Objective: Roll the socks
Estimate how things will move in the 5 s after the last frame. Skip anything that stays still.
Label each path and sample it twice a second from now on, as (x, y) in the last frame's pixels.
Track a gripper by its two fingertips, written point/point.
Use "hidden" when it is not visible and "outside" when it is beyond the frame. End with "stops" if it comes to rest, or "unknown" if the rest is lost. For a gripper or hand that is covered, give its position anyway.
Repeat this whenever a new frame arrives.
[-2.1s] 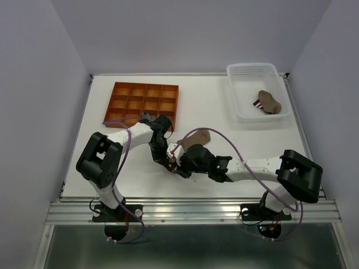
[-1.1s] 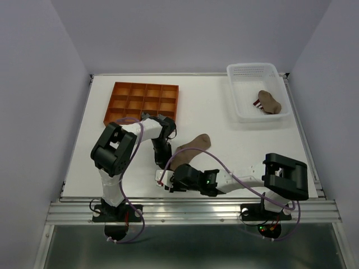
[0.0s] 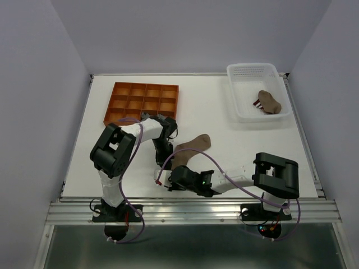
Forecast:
brown sock with striped cuff: (186, 153) (186, 152) (189, 147) (189, 149) (190, 150) (192, 147) (193, 148) (194, 149) (195, 150) (196, 154) (196, 157)
robot's left gripper: (170, 174)/(170, 174) (167, 174)/(173, 173) (161, 155)/(169, 154) (150, 143)/(159, 140) (160, 155)/(169, 153) (166, 163)/(174, 160) (168, 165)/(175, 162) (174, 162)/(174, 162) (173, 161)/(173, 161) (172, 167)/(172, 167) (171, 169)/(171, 169)
robot's right gripper: (172, 178)/(173, 176) (171, 177)/(171, 177) (173, 172)/(173, 172) (172, 166)/(172, 166) (174, 169)/(174, 169) (176, 165)/(176, 165) (177, 165)/(177, 165) (178, 166)/(178, 166) (180, 161)/(182, 159) (176, 169)/(178, 165) (173, 174)/(175, 170)

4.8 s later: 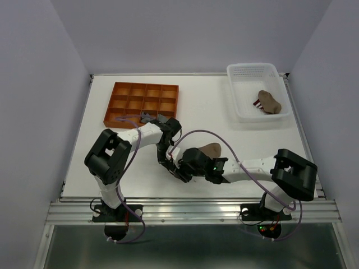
brown sock with striped cuff: (196, 157) (196, 156) (196, 156) (199, 154) (204, 152) (209, 151) (210, 150) (211, 150) (212, 152) (209, 154) (201, 155)
robot's left gripper: (171, 169)/(171, 169) (171, 169)/(171, 169) (168, 167)/(174, 166) (161, 143)/(171, 139) (162, 151)/(172, 147) (173, 152)/(182, 149) (179, 155)/(186, 154) (184, 154)/(191, 153) (191, 152)/(191, 152) (184, 155)/(184, 155) (176, 156)/(176, 156)
robot's right gripper: (174, 174)/(176, 169) (174, 173)/(175, 171) (175, 172)/(175, 172) (180, 164)/(180, 164) (183, 164)/(183, 164) (189, 160)/(189, 160) (191, 158)/(191, 158) (191, 158)/(191, 158) (191, 157)/(192, 157) (196, 149)/(198, 148) (203, 150)/(204, 150)

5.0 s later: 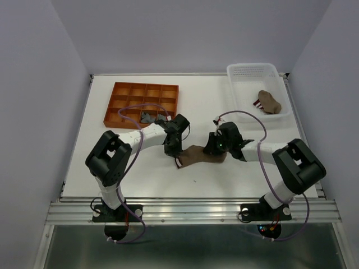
brown sock with striped cuff: (201, 155) (191, 151) (191, 152) (191, 152) (191, 153) (191, 153) (194, 151) (197, 150) (198, 149) (196, 150) (194, 151)
robot's left gripper: (177, 157)/(177, 157) (170, 158)/(170, 158) (168, 160)/(168, 160) (170, 161)/(170, 161) (171, 162)/(171, 162) (171, 162)/(171, 162) (169, 162)/(172, 162) (156, 147)/(163, 145) (156, 141)/(163, 138) (162, 146)/(168, 143) (169, 153)/(176, 150)
robot's right gripper: (203, 151)/(205, 150) (192, 143)/(193, 142) (181, 156)/(184, 153) (169, 174)/(174, 165) (167, 172)/(171, 166) (171, 170)/(174, 166) (173, 167)/(173, 166) (174, 164)/(175, 163) (174, 157)/(174, 157) stops

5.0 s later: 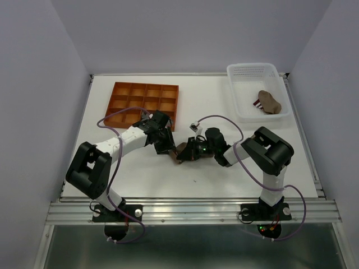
robot's left gripper: (169, 153)/(176, 150) (171, 157)/(178, 155) (172, 157)/(178, 155) (175, 154)/(175, 154) (172, 152)/(172, 152) (172, 157)/(172, 157) (170, 159)/(170, 159) (172, 158)/(172, 158) (173, 159)/(173, 159) (173, 158)/(173, 158) (166, 149)/(174, 146)
robot's right gripper: (177, 157)/(177, 157) (178, 157)/(179, 157) (178, 158)/(179, 158) (178, 155)/(180, 155) (176, 158)/(179, 154) (173, 161)/(176, 157) (174, 161)/(177, 157) (174, 169)/(176, 164) (172, 165)/(175, 160) (176, 161)/(176, 161) (175, 162)/(175, 162)

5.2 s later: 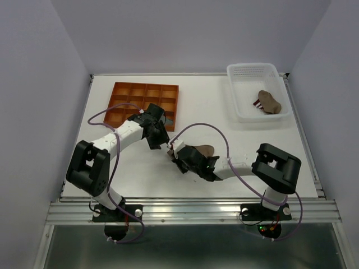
brown sock with striped cuff: (192, 152) (194, 151) (198, 150) (199, 150) (199, 151) (199, 151) (195, 151) (190, 149) (185, 147) stops
robot's left gripper: (161, 148)/(169, 144) (162, 151)/(171, 147) (170, 149)/(178, 146) (175, 151)/(182, 148) (180, 148)/(182, 147) (181, 147)/(181, 147) (176, 147)/(176, 147) (170, 146)/(170, 146) (167, 149)/(167, 149) stops
robot's right gripper: (176, 161)/(176, 161) (181, 156)/(181, 156) (184, 155)/(184, 155) (184, 154)/(184, 154) (185, 154)/(185, 154) (186, 151)/(188, 150) (206, 153)/(208, 153) (210, 150)/(212, 150) (202, 138)/(205, 138) (177, 150)/(180, 147) (169, 157)/(172, 154)

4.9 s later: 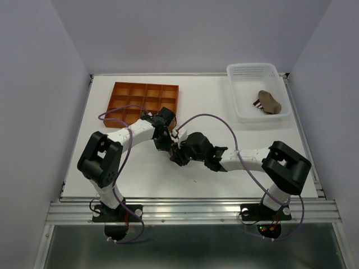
robot's left gripper: (169, 150)/(169, 150) (170, 150)/(170, 150) (171, 150)/(171, 150) (170, 149)/(172, 149) (166, 147)/(169, 146) (160, 144)/(164, 142) (161, 147)/(166, 145) (164, 150)/(170, 148) (167, 147)/(173, 145) (169, 147)/(175, 144) (172, 146)/(177, 144)
robot's right gripper: (169, 158)/(172, 155) (170, 156)/(174, 153) (175, 154)/(177, 152) (176, 153)/(176, 153) (173, 156)/(173, 156) (173, 155)/(173, 155) (175, 154)/(175, 154) (176, 149)/(176, 149) (178, 149)/(178, 149) (179, 148)/(179, 148) (182, 146)/(184, 146)

